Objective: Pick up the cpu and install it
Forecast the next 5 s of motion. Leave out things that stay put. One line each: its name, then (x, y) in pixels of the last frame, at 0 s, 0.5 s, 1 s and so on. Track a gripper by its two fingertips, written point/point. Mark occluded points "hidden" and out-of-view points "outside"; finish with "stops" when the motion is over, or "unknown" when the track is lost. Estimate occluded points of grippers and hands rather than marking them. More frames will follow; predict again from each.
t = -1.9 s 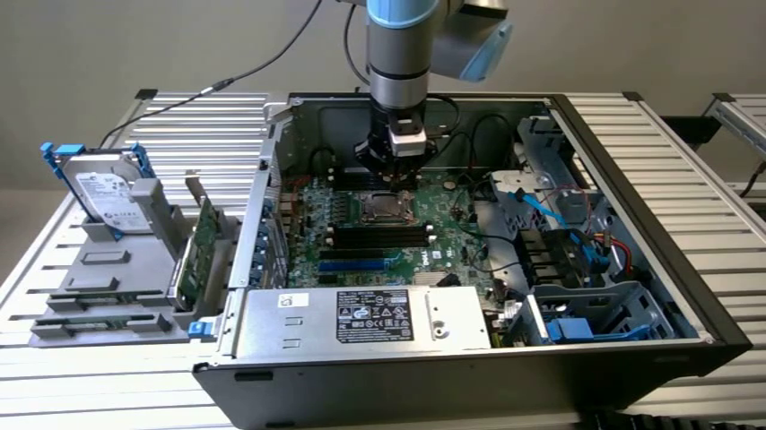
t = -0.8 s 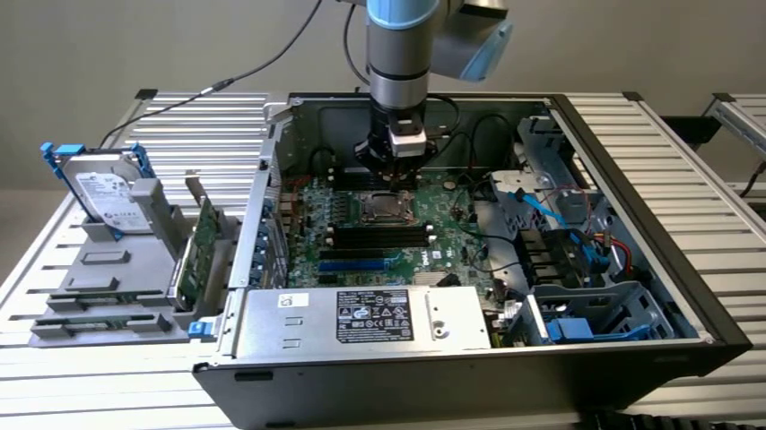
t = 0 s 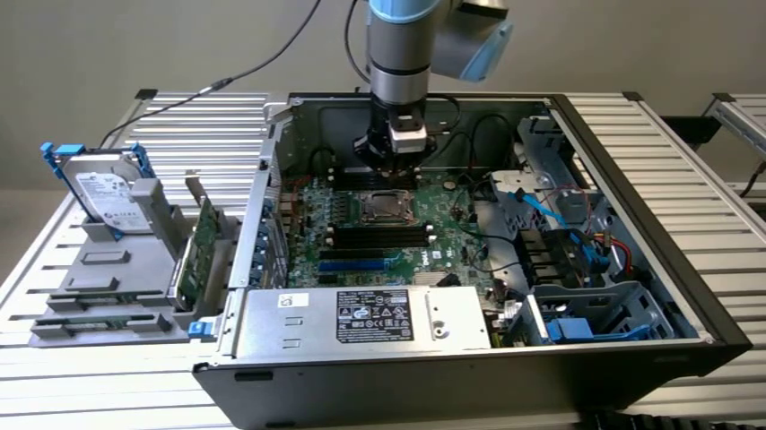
gripper: (392, 184)/(393, 184) (392, 177)/(392, 177) (392, 174)/(393, 174) (393, 177)/(394, 177) (394, 182)/(395, 182) (396, 188)/(396, 188) (396, 196)/(397, 196) (395, 202)/(396, 202) (392, 205)/(392, 205) (388, 207)/(388, 207) (384, 208)/(384, 208)

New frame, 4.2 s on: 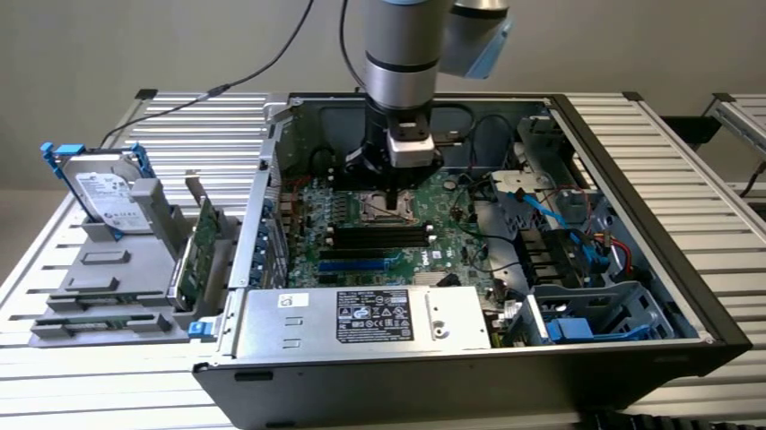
gripper: (390, 206)/(391, 206) (386, 208)/(387, 208) (382, 209)/(382, 209) (377, 210)/(378, 210) (373, 210)/(373, 210) (370, 211)/(370, 211) stops

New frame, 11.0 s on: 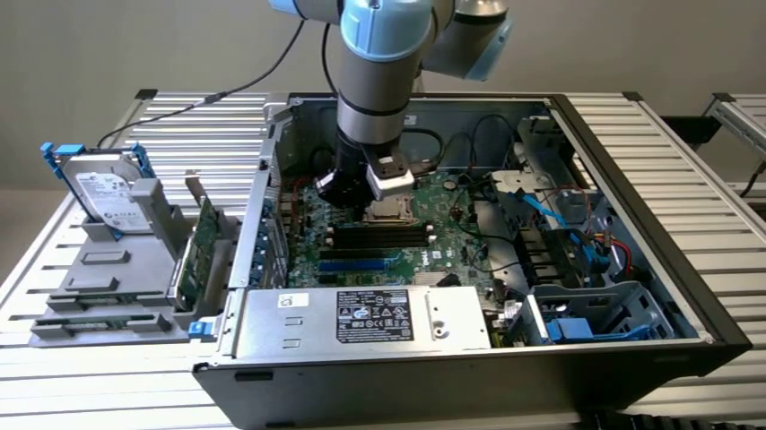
gripper: (356, 217)/(357, 217) (356, 217)/(356, 217) (356, 217)/(356, 217) (356, 216)/(356, 216) (356, 215)/(356, 215) (356, 215)/(356, 215) (356, 213)/(356, 212) (356, 203)/(356, 203) (359, 191)/(359, 191) (365, 191)/(365, 191) (366, 199)/(366, 199)

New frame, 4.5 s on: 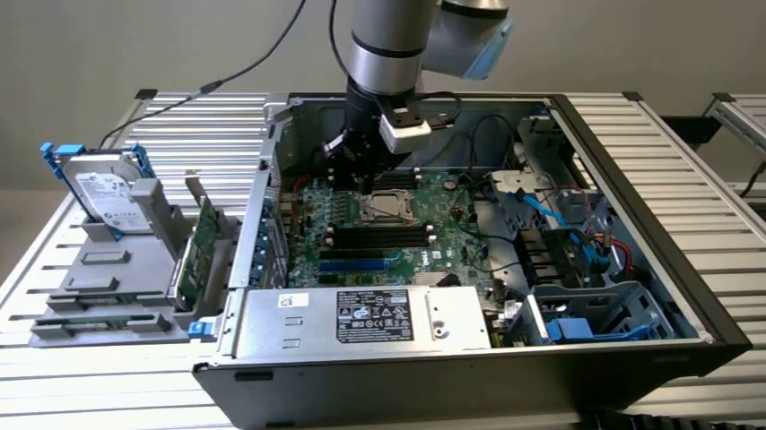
gripper: (365, 191)/(365, 191) (366, 199)/(366, 199) (366, 205)/(366, 205) (366, 209)/(366, 209) (366, 213)/(366, 213) (364, 215)/(365, 215) (360, 218)/(360, 218) stops

